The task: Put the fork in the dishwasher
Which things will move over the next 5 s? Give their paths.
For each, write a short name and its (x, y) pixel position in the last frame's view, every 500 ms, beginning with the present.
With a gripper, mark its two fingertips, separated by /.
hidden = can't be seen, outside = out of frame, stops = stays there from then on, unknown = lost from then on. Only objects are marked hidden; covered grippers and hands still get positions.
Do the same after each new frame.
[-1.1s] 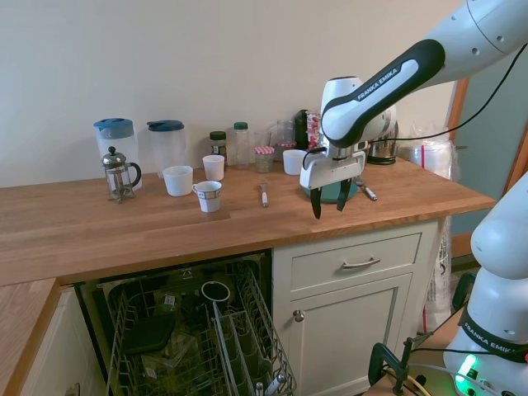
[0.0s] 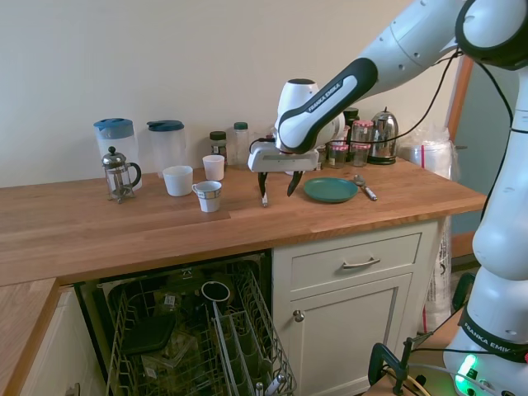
white-handled fork: (264, 195) (264, 195) (264, 195) (264, 195) (265, 195) (266, 195) (267, 191) (270, 184) (268, 195) (259, 227) (256, 257)
robot gripper: (263, 198)/(289, 196) (255, 200)/(281, 199) (252, 201)/(276, 201) (256, 201)/(273, 201) (261, 200)/(270, 201) (263, 200)/(268, 200) (266, 191)/(272, 191) (271, 177)/(277, 177) (270, 186)/(276, 185) (260, 216)/(267, 214) (256, 245)/(263, 242)

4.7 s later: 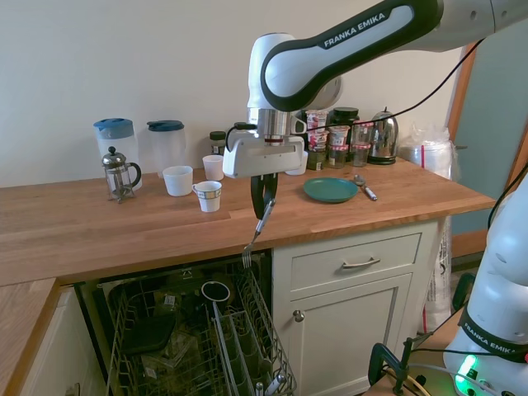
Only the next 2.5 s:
white-handled fork: (258, 231) (254, 270) (254, 290) (255, 308) (255, 327) (250, 331)
robot gripper: (260, 220)/(266, 219) (254, 257)/(261, 254) (254, 278)/(260, 276) (253, 299)/(260, 296) (252, 319)/(259, 317) (244, 325)/(255, 320)

